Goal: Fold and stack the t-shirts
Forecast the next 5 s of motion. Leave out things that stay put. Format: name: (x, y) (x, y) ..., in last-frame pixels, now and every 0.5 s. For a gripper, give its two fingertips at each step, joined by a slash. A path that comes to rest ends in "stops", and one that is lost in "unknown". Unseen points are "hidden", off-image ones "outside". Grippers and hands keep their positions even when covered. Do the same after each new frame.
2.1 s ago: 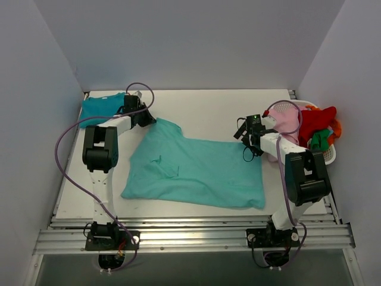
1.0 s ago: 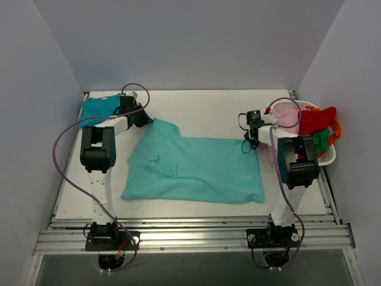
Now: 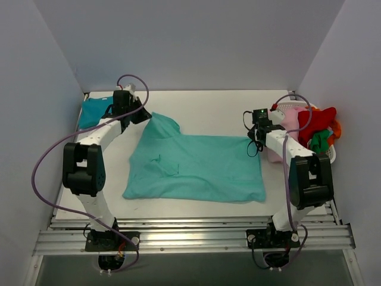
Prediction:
light turquoise t-shirt: (191, 164) (193, 169) (195, 176) (194, 177) (194, 177) (195, 175) (196, 168) (195, 160) stops
robot's left gripper: (151, 115)/(151, 115) (146, 132)/(146, 132) (147, 160)/(147, 160) (134, 175)/(151, 168) (143, 173)/(150, 169) (147, 170)/(147, 170) (155, 146)/(155, 146) (182, 111)/(182, 111) (198, 105)/(207, 102) (161, 87)/(177, 83) (165, 199)/(185, 195)
robot's right gripper: (254, 136)/(254, 136) (257, 143)/(257, 143) (257, 163)/(258, 163) (247, 158)/(262, 171) (240, 152)/(242, 153) (237, 159)/(237, 159) (234, 164)/(234, 164) (218, 174)/(218, 174) (214, 177)/(214, 177) (216, 158)/(233, 165) (220, 175)/(237, 181)

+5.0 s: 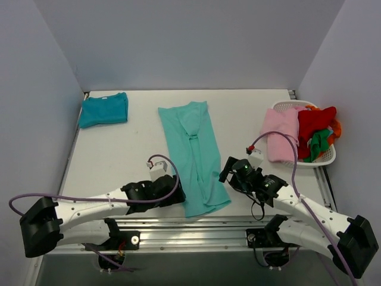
light turquoise t-shirt: (194, 159) (194, 159) (194, 159) (194, 159) (194, 159) (193, 158) (192, 154) (192, 153) (192, 149) (191, 144) (190, 138)
robot's left gripper: (165, 199)/(185, 195) (174, 218)/(192, 214) (176, 218)/(192, 212) (173, 210)/(188, 203) (182, 209)/(196, 203) (179, 205)/(179, 205) (180, 198)/(180, 198) (183, 199)/(183, 199) (176, 201)/(176, 201) (177, 183)/(177, 183) (172, 163)/(172, 163)
robot's right gripper: (220, 175)/(237, 181) (219, 177)/(233, 183) (221, 179)/(234, 185) (221, 179)/(234, 185) (222, 180)/(235, 186) (222, 185)/(233, 191) (218, 201)/(225, 205) (210, 196)/(214, 199) (218, 199)/(218, 199) (206, 174)/(206, 174) (201, 151)/(201, 151)

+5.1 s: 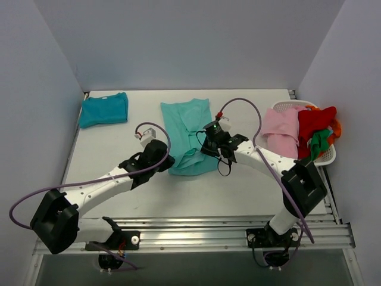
light turquoise t-shirt: (190, 138) (190, 135) (190, 132) (190, 132) (190, 132) (190, 132) (190, 132) (190, 131) (189, 135) (185, 147) (182, 142)
robot's left gripper: (173, 159)/(173, 159) (178, 141)/(179, 140) (163, 117)/(176, 108) (164, 165)/(178, 158) (161, 185)/(172, 175) (176, 167)/(182, 161) (176, 165)/(177, 163) (176, 163)/(177, 162) (177, 168)/(177, 168) (172, 173)/(172, 173) (172, 149)/(173, 149)
robot's right gripper: (201, 149)/(201, 149) (196, 133)/(200, 135) (199, 110)/(217, 118) (220, 146)/(238, 155) (216, 163)/(233, 172) (214, 157)/(230, 167) (211, 150)/(223, 158) (212, 158)/(214, 160) (213, 165)/(213, 165) (215, 166)/(215, 166) (204, 141)/(204, 141)

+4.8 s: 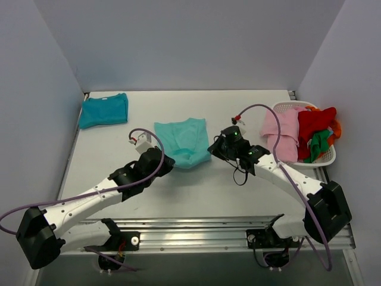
light turquoise t-shirt: (182, 143) (182, 141) (178, 125) (177, 119) (177, 118) (177, 118) (170, 105) (155, 99) (135, 103) (115, 108) (95, 113)
robot's left gripper: (172, 160)/(173, 159) (166, 146)/(167, 146) (157, 113)/(168, 105) (140, 118)/(151, 108) (170, 160)/(179, 147) (182, 145)/(187, 131) (169, 118)/(169, 118) (150, 97)/(150, 96) (101, 109)/(102, 109) (95, 98)/(95, 98) (75, 119)/(81, 112)
robot's right gripper: (208, 148)/(208, 148) (198, 136)/(198, 136) (186, 103)/(195, 110) (198, 109)/(211, 119) (222, 114)/(236, 126) (242, 111)/(257, 125) (245, 118)/(260, 130) (248, 119)/(262, 132) (240, 124)/(255, 135) (240, 123)/(254, 134) (236, 125)/(251, 136)

